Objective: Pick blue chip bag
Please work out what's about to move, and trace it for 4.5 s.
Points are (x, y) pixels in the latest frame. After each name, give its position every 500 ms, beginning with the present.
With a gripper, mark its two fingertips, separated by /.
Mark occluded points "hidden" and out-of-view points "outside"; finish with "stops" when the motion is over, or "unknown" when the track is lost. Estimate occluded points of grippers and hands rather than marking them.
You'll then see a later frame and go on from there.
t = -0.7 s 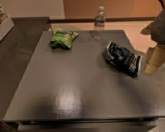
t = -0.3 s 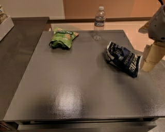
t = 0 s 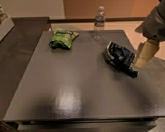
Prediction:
blue chip bag: (123, 59) (123, 59) (123, 59) (123, 59) (123, 59) (123, 59) (124, 58) (123, 56) (123, 49) (123, 39)
robot gripper: (135, 69)/(135, 30) (127, 67)/(130, 34) (123, 67)/(128, 37) (121, 68)/(127, 41) (120, 69)/(126, 44) (120, 69)/(125, 48) (120, 67)/(124, 53) (121, 62)/(123, 57) (121, 56)/(123, 52) (122, 46)/(125, 43)

